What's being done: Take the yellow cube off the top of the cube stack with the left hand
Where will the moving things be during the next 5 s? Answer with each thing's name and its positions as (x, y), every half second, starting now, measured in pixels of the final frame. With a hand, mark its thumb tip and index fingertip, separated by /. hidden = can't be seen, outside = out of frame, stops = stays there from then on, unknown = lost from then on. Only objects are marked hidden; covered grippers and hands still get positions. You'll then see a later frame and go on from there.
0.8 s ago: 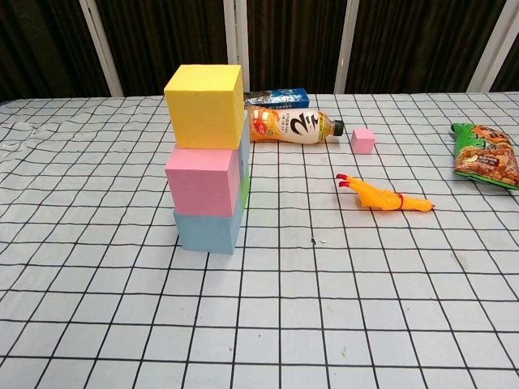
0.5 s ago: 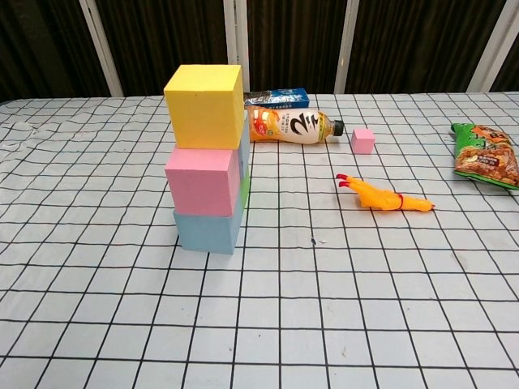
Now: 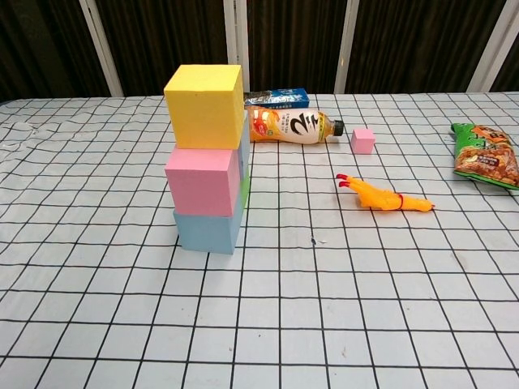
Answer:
yellow cube: (206, 106) (206, 106) (206, 106) (206, 106) (206, 106) (213, 84) (145, 67) (73, 102) (70, 149) (211, 124) (249, 47)
large pink cube: (204, 175) (204, 175) (204, 175) (204, 175) (204, 175) (204, 175) (204, 175) (204, 175) (214, 175) (300, 194) (479, 277)
light blue cube: (209, 217) (209, 217) (209, 217) (209, 217) (209, 217) (209, 217) (209, 217) (209, 217) (213, 217) (236, 214) (270, 215)
light blue cube: (219, 143) (219, 143) (219, 143) (219, 143) (219, 143) (219, 143) (219, 143) (219, 143) (225, 142) (265, 138) (328, 148)
green cube: (222, 183) (222, 183) (222, 183) (222, 183) (222, 183) (222, 183) (222, 183) (222, 183) (222, 183) hidden (281, 177)
small pink cube: (362, 141) (362, 141) (362, 141) (362, 141) (362, 141) (362, 141) (362, 141) (362, 141) (362, 141) (367, 141) (383, 139)
five-fingered robot hand: outside outside outside (123, 125)/(172, 39) (180, 130)/(224, 45) (202, 105)/(236, 34) (139, 89)/(165, 18) (62, 125)/(100, 56) (56, 170)/(106, 110) (200, 142)/(232, 86) (237, 63)/(259, 19)

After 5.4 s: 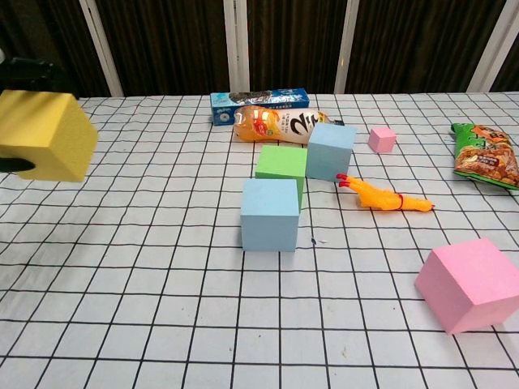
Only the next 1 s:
yellow cube: (45, 135) (35, 152) (84, 169)
five-fingered robot hand: (32, 166)/(78, 97) (29, 175)/(59, 109) (64, 181)/(101, 98)

